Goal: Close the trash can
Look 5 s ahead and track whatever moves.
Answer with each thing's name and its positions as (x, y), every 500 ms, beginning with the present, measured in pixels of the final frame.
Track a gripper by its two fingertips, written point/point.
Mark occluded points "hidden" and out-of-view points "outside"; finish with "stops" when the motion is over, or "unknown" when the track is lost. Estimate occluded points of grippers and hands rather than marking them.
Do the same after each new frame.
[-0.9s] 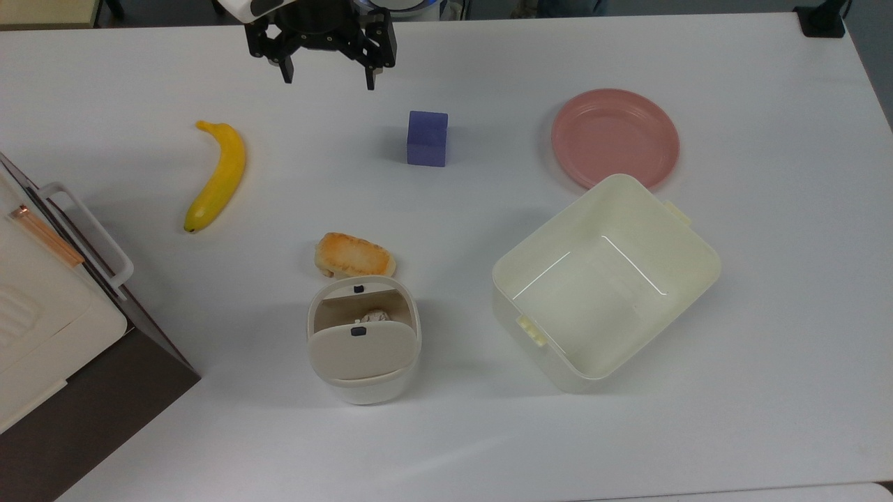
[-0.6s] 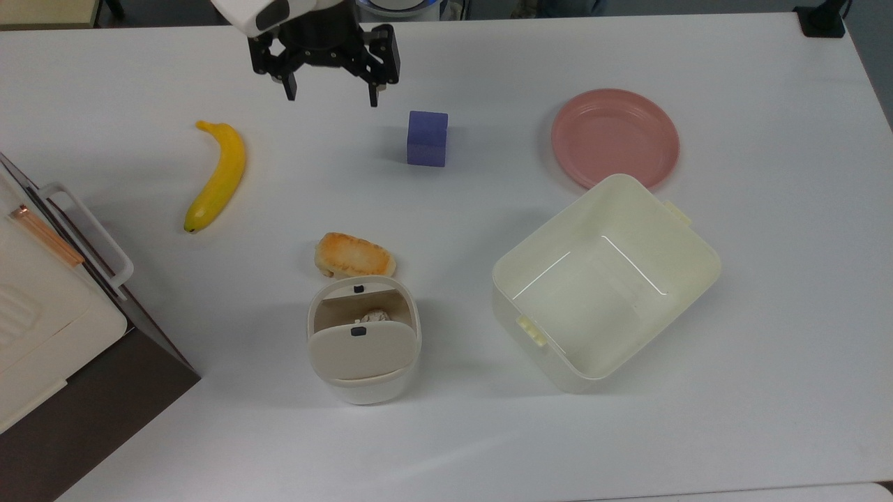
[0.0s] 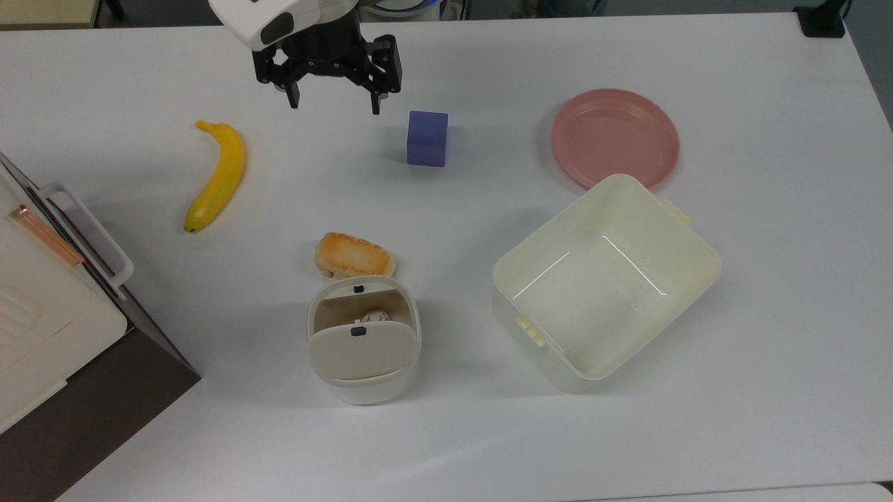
white trash can lid: (363, 350) (363, 350) (363, 350) (363, 350) (363, 350) (362, 344) (362, 331) stops
gripper: (300, 105)/(374, 110) (312, 126)/(365, 130) (326, 188)/(330, 189) (325, 286)/(329, 286) (332, 333)/(336, 333) (351, 346)/(353, 346) (361, 325)/(362, 325) (365, 324)/(365, 324) (363, 304)/(363, 304) (367, 302)/(367, 302) (364, 289)/(367, 289)

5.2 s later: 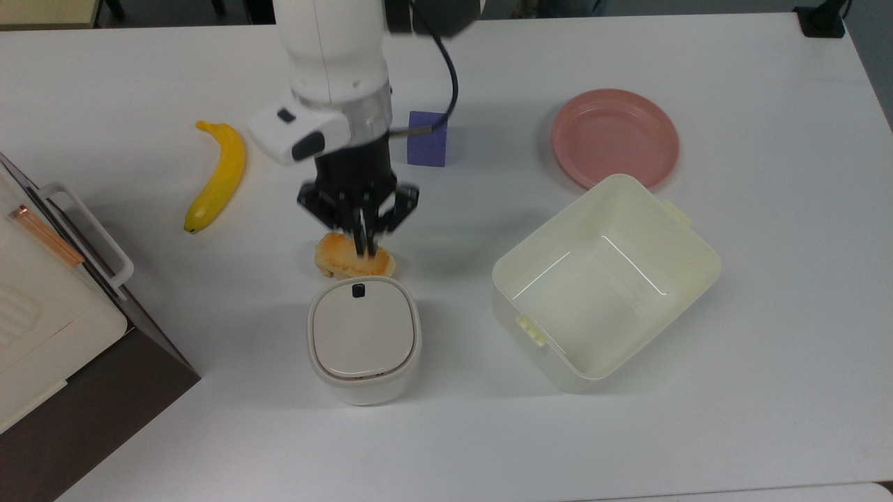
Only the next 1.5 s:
gripper: (364, 253)/(373, 254) (327, 107)/(394, 108) (315, 78)/(389, 81) (324, 80)/(398, 91)

